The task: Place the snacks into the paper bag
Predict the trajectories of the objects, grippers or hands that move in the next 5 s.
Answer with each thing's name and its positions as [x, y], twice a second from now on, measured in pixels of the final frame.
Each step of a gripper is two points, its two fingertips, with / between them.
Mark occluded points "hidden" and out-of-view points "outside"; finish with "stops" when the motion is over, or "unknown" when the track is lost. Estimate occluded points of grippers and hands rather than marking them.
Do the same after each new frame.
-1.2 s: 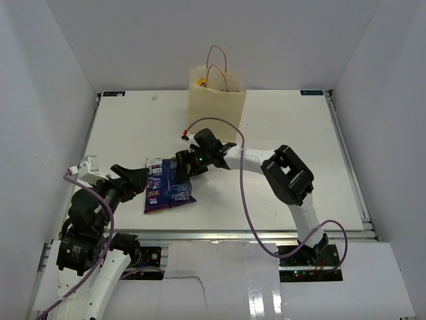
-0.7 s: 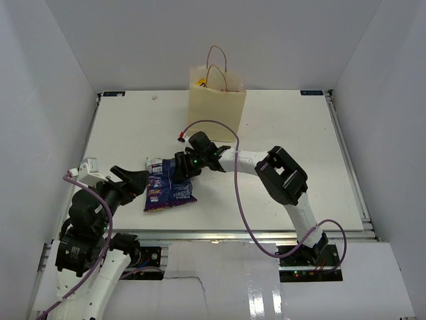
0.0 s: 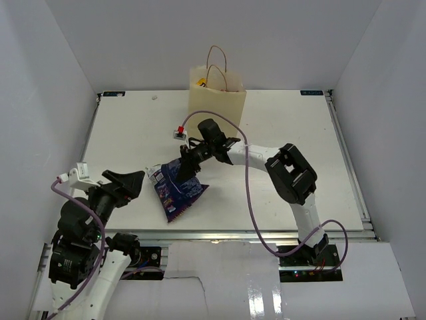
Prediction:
dark blue snack bag: [176, 188] [174, 167] [183, 116] [194, 60] [213, 36] [231, 30] [228, 44] [224, 60] [220, 74] [217, 84] [212, 97]
robot's left gripper: [126, 178]/[142, 170] [126, 173]/[142, 167] [125, 171]/[140, 165] [129, 169]/[145, 164] [135, 167]/[150, 161] [140, 167]/[155, 161] [144, 168]/[158, 162] [145, 169]/[159, 163] stops
robot's right gripper: [174, 180]/[174, 177] [177, 164]/[175, 160] [187, 103]/[186, 99] [194, 47]/[196, 42] [217, 22]/[220, 19] [236, 16]/[241, 13] [232, 33]/[236, 29] [219, 54]/[223, 49] [218, 66]/[221, 60] [216, 79]/[218, 72] [205, 103]/[206, 92]

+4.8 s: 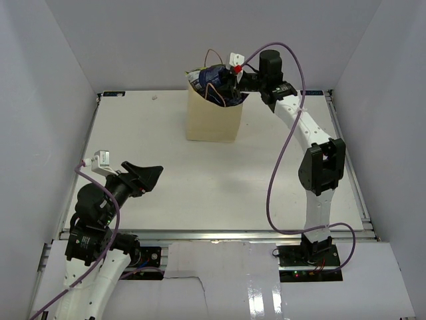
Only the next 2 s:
dark blue snack bag: [215, 89] [212, 103] [214, 110] stops
robot's left gripper: [147, 170]/[161, 166] [148, 170]/[161, 166] [148, 171]/[162, 167] [150, 167]/[164, 163] [154, 161]/[171, 156]
robot's right gripper: [211, 91]/[212, 84] [202, 103]/[205, 81] [204, 92]/[212, 70] [248, 72]/[264, 57] [278, 139]/[296, 128]

